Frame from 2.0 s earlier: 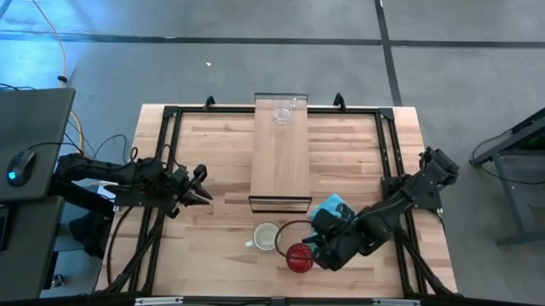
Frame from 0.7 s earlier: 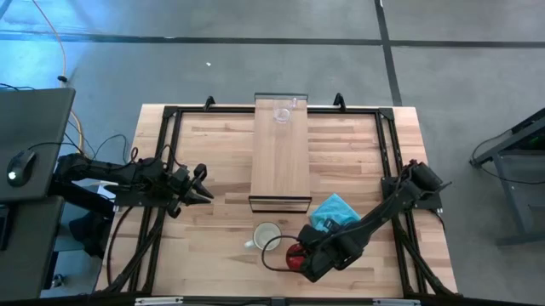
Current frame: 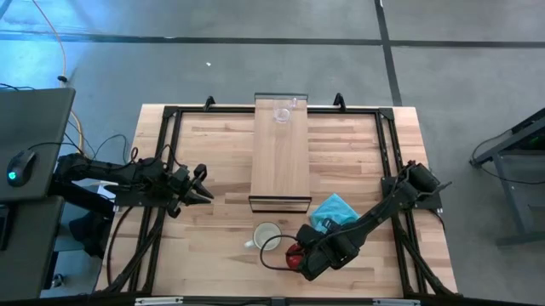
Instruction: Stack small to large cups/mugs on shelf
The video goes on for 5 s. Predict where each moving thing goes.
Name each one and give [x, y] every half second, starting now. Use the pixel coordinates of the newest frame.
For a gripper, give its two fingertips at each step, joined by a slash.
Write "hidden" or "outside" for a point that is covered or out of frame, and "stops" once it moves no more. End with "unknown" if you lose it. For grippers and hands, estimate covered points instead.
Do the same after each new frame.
red translucent cup: [300, 258] [300, 258] [299, 258] [296, 246] [293, 234] [289, 217] [285, 186] [285, 163] [285, 143] stops
robot's right gripper: [307, 250]/[310, 247] [308, 249]/[308, 248] [306, 248]/[306, 248] [306, 247]/[306, 247] [301, 234]/[301, 234] [299, 204]/[299, 204] [293, 172]/[293, 172] [294, 147]/[294, 147] [293, 127]/[293, 127] [294, 128]/[294, 128] [290, 131]/[290, 131]

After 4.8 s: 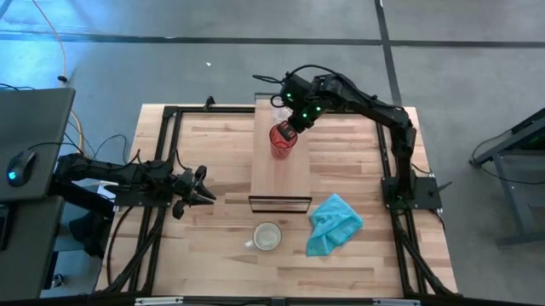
robot's left gripper: [216, 200]/[214, 203] [216, 200]/[214, 203] [216, 200]/[214, 203] [216, 200]/[214, 203] [216, 200]/[214, 203] [216, 200]/[214, 203] [216, 200]/[214, 203] [216, 200]/[214, 203] [214, 203]/[213, 206] [208, 203]/[205, 206] [219, 221]/[216, 224]
robot's right gripper: [292, 130]/[292, 130] [292, 131]/[292, 131] [292, 129]/[292, 129] [291, 129]/[291, 129] [291, 129]/[291, 129] [291, 131]/[291, 131] [289, 133]/[290, 132] [288, 133]/[291, 132] [291, 132]/[296, 129] [300, 166]/[303, 160] [308, 204]/[310, 195]

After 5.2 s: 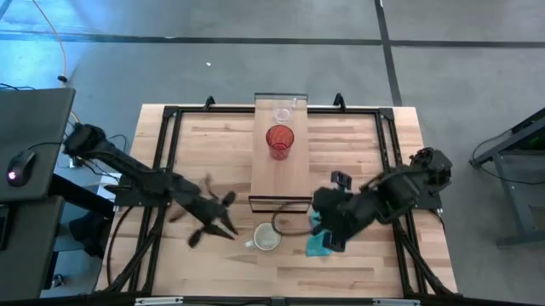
white mug: [266, 236] [266, 236] [266, 236] [266, 236] [266, 236] [265, 236] [264, 235] [267, 231] [272, 210] [276, 179] [274, 165]
robot's left gripper: [238, 235]/[236, 238] [265, 235]/[264, 239] [264, 250]/[262, 253] [263, 246]/[261, 249] [261, 247]/[259, 250] [261, 248]/[259, 251] [263, 247]/[262, 248] [264, 245]/[264, 245] [266, 223]/[266, 223] [276, 191]/[276, 192] [274, 181]/[274, 181]
robot's right gripper: [313, 217]/[315, 208] [334, 246]/[335, 237] [338, 250]/[340, 242] [334, 252]/[336, 243] [333, 251]/[334, 242] [332, 250]/[334, 242] [332, 251]/[333, 242] [333, 253]/[334, 244] [335, 262]/[336, 253] [330, 279]/[330, 270] [329, 278]/[330, 270]

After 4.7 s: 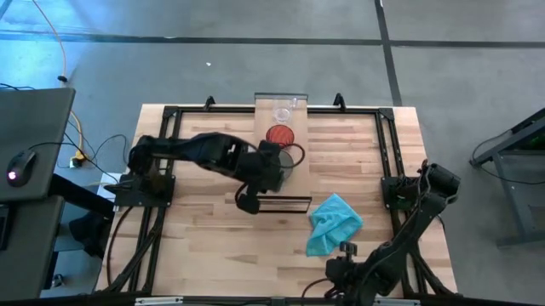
robot's left gripper: [276, 184]/[276, 184] [274, 183]/[273, 183] [270, 179]/[269, 179] [272, 184]/[272, 184] [274, 187]/[274, 187] [275, 188]/[275, 188] [276, 189]/[276, 189] [276, 189]/[275, 191] [277, 188]/[275, 191] [280, 182]/[278, 186] [267, 174]/[265, 178]

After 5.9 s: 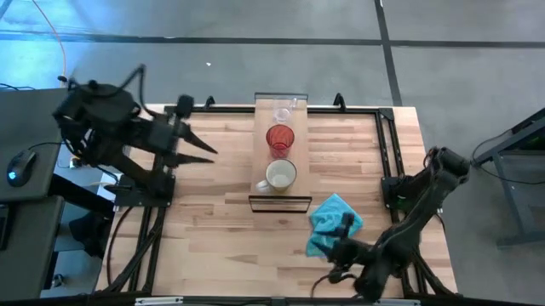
robot's left gripper: [218, 155]/[216, 161] [199, 133]/[198, 140] [175, 92]/[175, 100] [172, 99]/[172, 105] [175, 116]/[176, 122] [208, 152]/[208, 158] [216, 159]/[216, 164] [214, 155]/[214, 160] [222, 150]/[222, 154] [224, 158]/[223, 162] [222, 162]/[222, 166]
robot's right gripper: [310, 242]/[312, 234] [341, 172]/[345, 163] [371, 125]/[374, 115] [364, 129]/[367, 119] [359, 149]/[360, 139] [354, 162]/[354, 152] [346, 166]/[347, 157] [358, 165]/[358, 157] [363, 161]/[364, 153] [356, 164]/[357, 156] [352, 167]/[353, 159]

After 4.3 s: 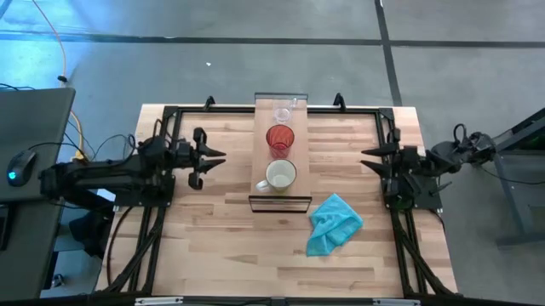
robot's right gripper: [359, 162]/[360, 154] [355, 164]/[356, 156] [348, 175]/[348, 168] [351, 173]/[351, 165] [351, 172]/[351, 164] [354, 164]/[355, 156] [350, 162]/[351, 155] [349, 166]/[349, 158] [346, 165]/[347, 158] [341, 170]/[342, 163] [341, 177]/[341, 171]

